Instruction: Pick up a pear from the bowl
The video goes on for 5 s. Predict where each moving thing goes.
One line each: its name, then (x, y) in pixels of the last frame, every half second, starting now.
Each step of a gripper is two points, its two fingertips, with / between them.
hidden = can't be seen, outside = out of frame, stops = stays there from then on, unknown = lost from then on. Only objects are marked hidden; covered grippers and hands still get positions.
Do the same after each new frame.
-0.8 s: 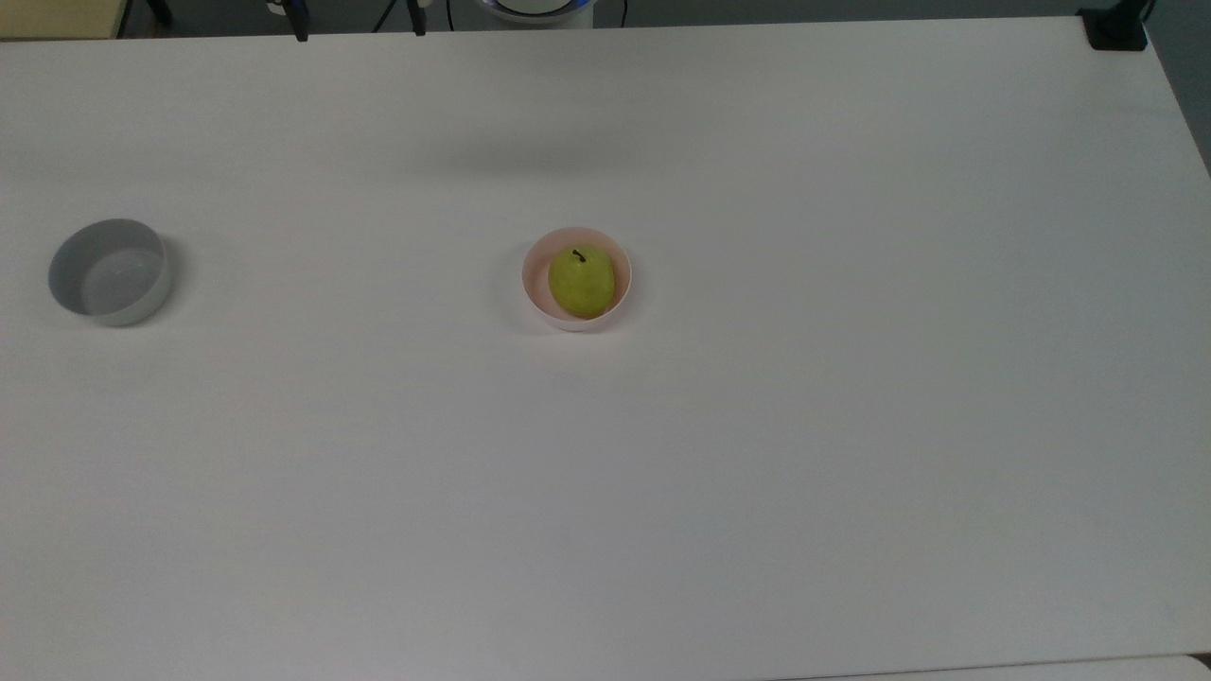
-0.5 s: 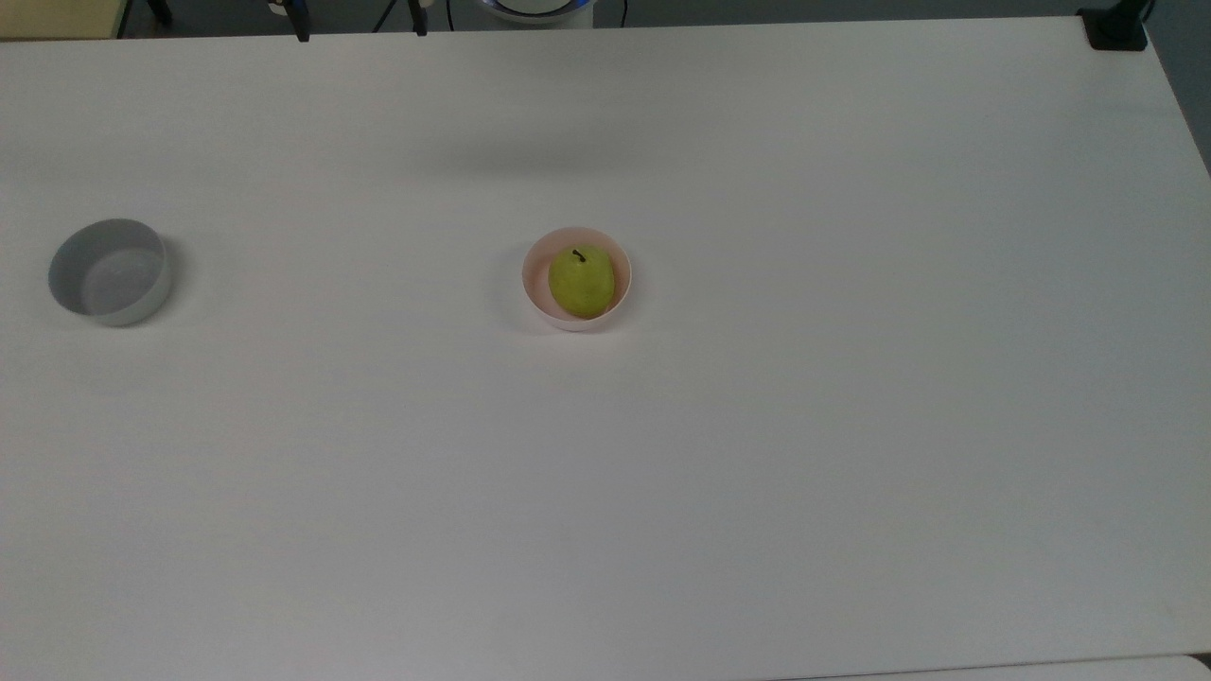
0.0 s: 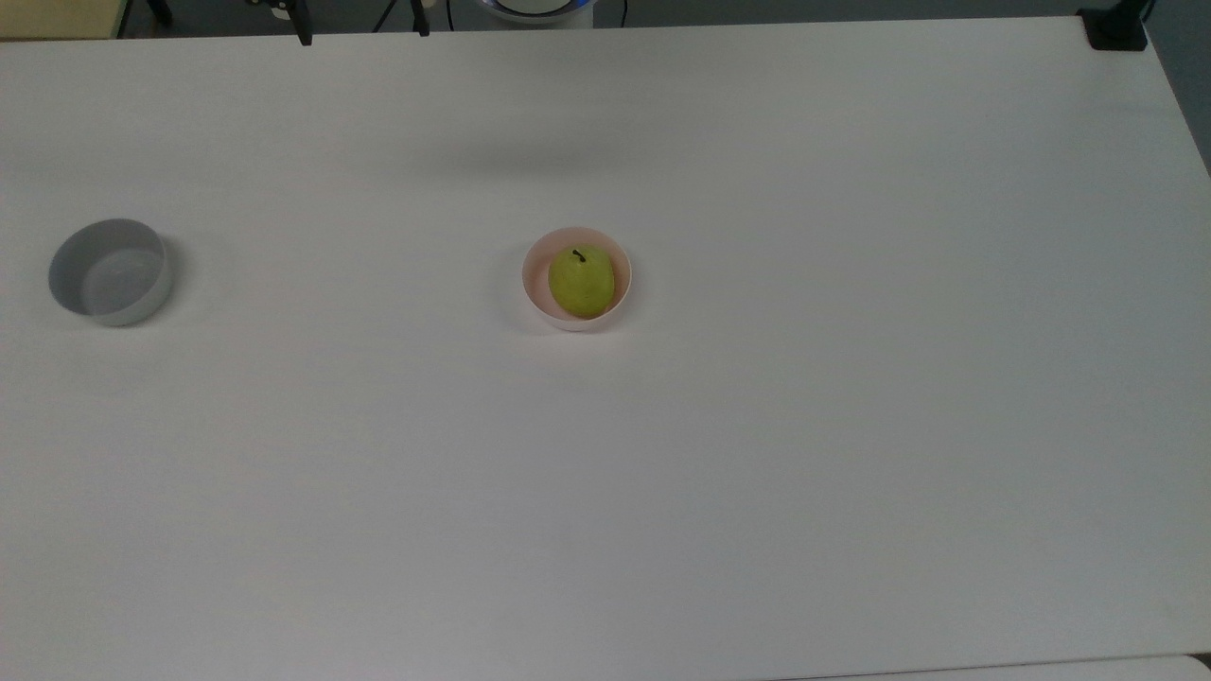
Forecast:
green pear: (583, 282) (583, 282) (583, 282) (583, 282) (583, 282) (583, 282) (582, 282) (526, 266) (425, 265) (346, 297) (337, 344)
gripper: (313, 36)/(421, 29) (361, 70)/(464, 48) (440, 140)/(533, 110) (514, 206)/(602, 186) (550, 261)/(633, 245) (558, 283)/(614, 272) (558, 282)/(610, 273) (509, 255)/(567, 248) (385, 257)/(448, 252) (298, 298)/(360, 292) (301, 344)/(358, 336)

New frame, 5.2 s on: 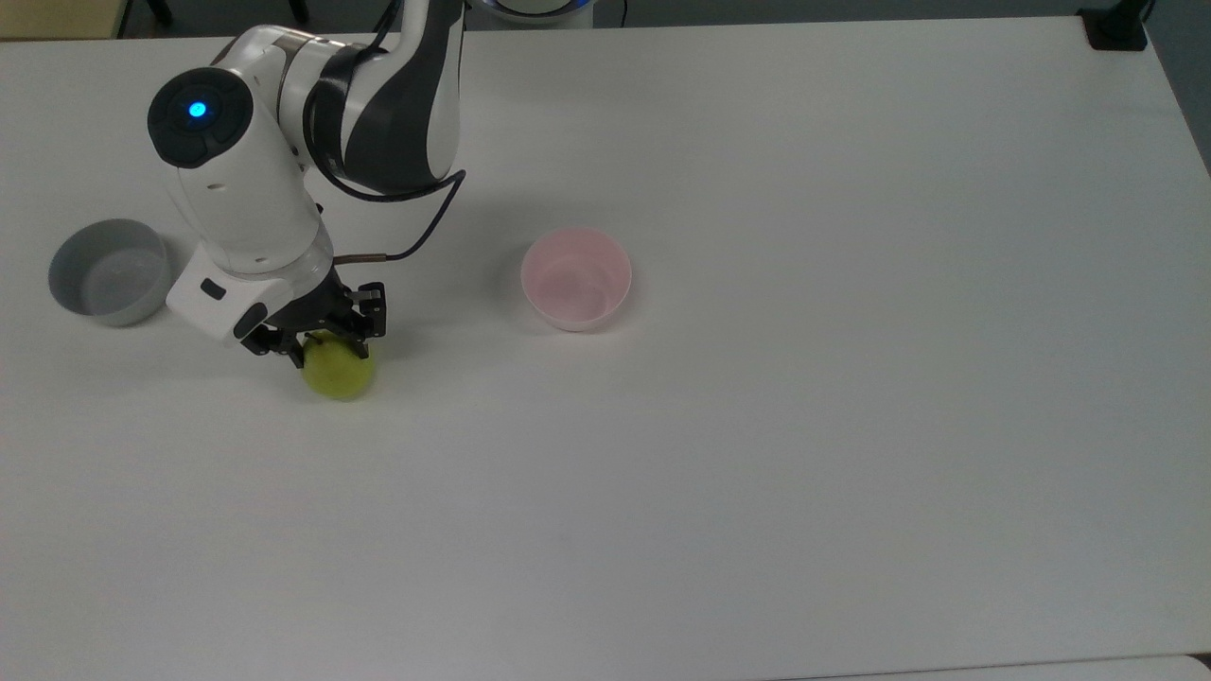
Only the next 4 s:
gripper: (302, 360)/(358, 352) (296, 366)/(368, 356) (272, 338)/(365, 329) (276, 179)/(378, 164) (307, 37)/(413, 28) (403, 12)/outside (381, 55)/(488, 47) (368, 69)/(474, 56) (372, 63)/(479, 60)

